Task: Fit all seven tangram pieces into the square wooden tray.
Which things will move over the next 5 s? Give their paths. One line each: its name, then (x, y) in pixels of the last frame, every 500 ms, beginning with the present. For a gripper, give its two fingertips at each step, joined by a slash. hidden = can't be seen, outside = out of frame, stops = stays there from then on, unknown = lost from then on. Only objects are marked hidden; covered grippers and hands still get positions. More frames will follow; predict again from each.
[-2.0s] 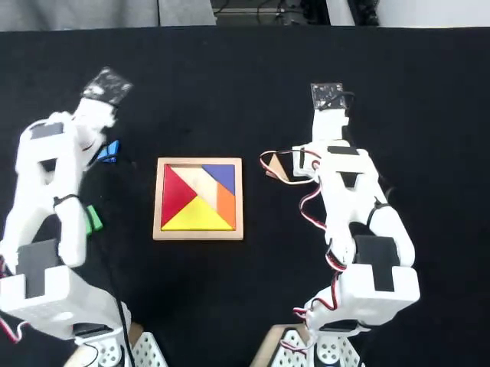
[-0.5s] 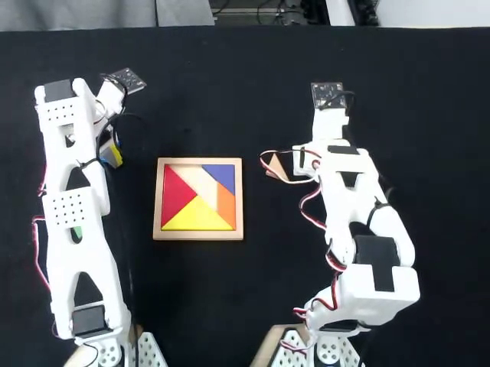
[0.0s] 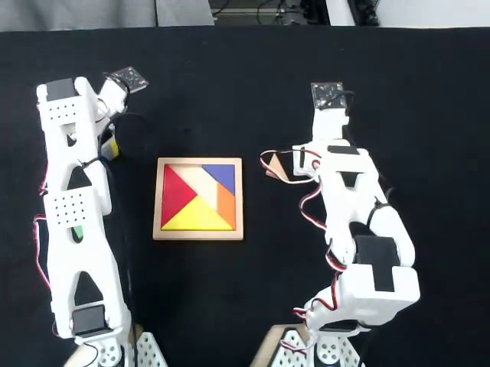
small blue triangle: (107, 155) hidden hidden hidden (192, 171) (192, 172) (189, 171) hidden hidden hidden (180, 171)
left gripper: (102, 154)/(112, 160) (134, 149)/(144, 157) (179, 162)/(181, 174) (190, 168)/(189, 180) (189, 166)/(189, 182) (190, 166)/(190, 187) (190, 167)/(192, 183) (186, 169)/(190, 182) (165, 156)/(171, 167) (131, 136)/(142, 144) (98, 116)/(113, 121)
right gripper: (318, 170)/(329, 170) (319, 170)/(330, 170) (335, 167)/(347, 169) (339, 166)/(351, 168) stops

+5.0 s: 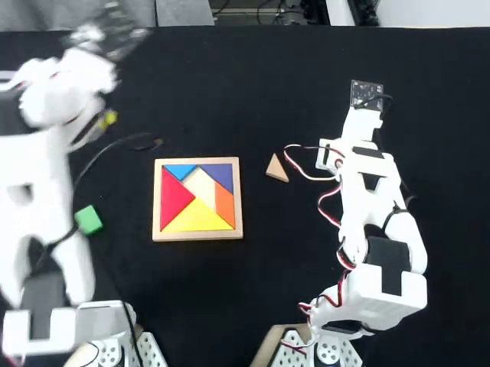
left gripper: (98, 116)/(113, 121) (83, 186)/(95, 185) (67, 255)/(77, 249) (68, 257)/(77, 252) stops
right gripper: (339, 166)/(351, 168) (305, 171)/(322, 167) (272, 176)/(294, 166) (271, 175)/(292, 165) (269, 174)/(291, 164) (269, 174)/(289, 165) (268, 172)/(285, 165) (271, 170)/(286, 164) (271, 162)/(286, 157) (249, 172)/(265, 169) (219, 189)/(234, 187)

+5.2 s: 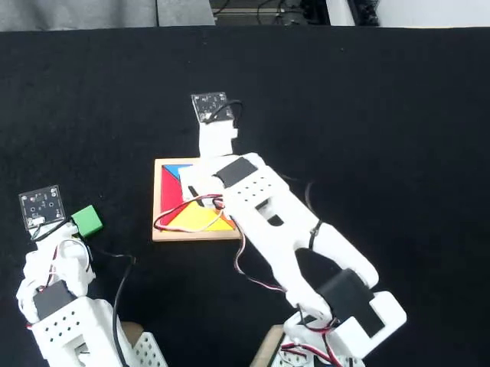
left gripper: (69, 259)/(78, 255) (69, 259)/(78, 255) (69, 259)/(78, 255) (69, 259)/(78, 255) (69, 259)/(78, 255) (69, 259)/(78, 255) (67, 258)/(77, 253) (64, 254)/(74, 250) (61, 241)/(79, 238) (65, 227)/(95, 221) (68, 221)/(102, 206)
right gripper: (207, 193)/(223, 191) (203, 194)/(218, 193) (198, 195)/(215, 193) (195, 171)/(212, 169) (198, 179)/(211, 176) (201, 186)/(213, 183) (236, 169)/(247, 167) (271, 164)/(282, 163) (291, 172)/(303, 172) stops

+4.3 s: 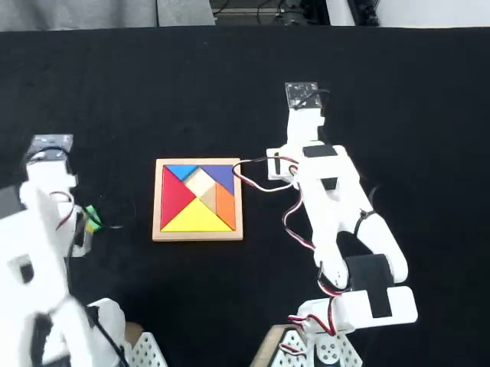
green square: (86, 222) (86, 222) (86, 222) (86, 222) (86, 222) (84, 210) (101, 189) (153, 180) (187, 178) (192, 180) (198, 181)
left gripper: (64, 229)/(93, 227) (67, 223)/(100, 212) (70, 217)/(106, 197) (71, 220)/(104, 204) (71, 224)/(102, 210) (70, 213)/(98, 203) (87, 186)/(117, 184) (142, 171)/(169, 183) (178, 167)/(203, 186) (183, 169)/(209, 189) (188, 171)/(214, 191)
right gripper: (291, 173)/(302, 172) (291, 173)/(302, 172) (291, 173)/(302, 172) (291, 173)/(302, 172) (291, 173)/(302, 172) (291, 172)/(302, 171) (300, 168)/(311, 168) (318, 164)/(330, 165) (328, 164)/(339, 165) stops

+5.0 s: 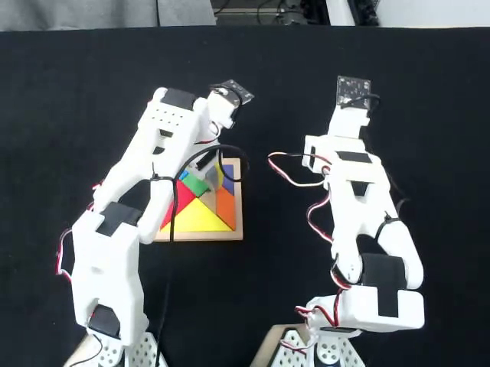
left gripper: (188, 171)/(214, 191) (185, 164)/(209, 181) (182, 157)/(205, 172) (103, 149)/(132, 154) (57, 117)/(83, 116) (46, 117)/(54, 118) (17, 194)/(21, 196) (49, 203)/(56, 203) (73, 172)/(80, 173) (94, 174)/(102, 175) (101, 200)/(108, 200)
right gripper: (328, 164)/(339, 165) (328, 164)/(339, 165) (328, 164)/(339, 165) (328, 164)/(339, 165) (337, 123)/(348, 124) (356, 89)/(366, 89) (361, 160)/(369, 161) (349, 193)/(357, 193) (345, 161)/(352, 161) (339, 156)/(346, 157) (331, 189)/(339, 189)

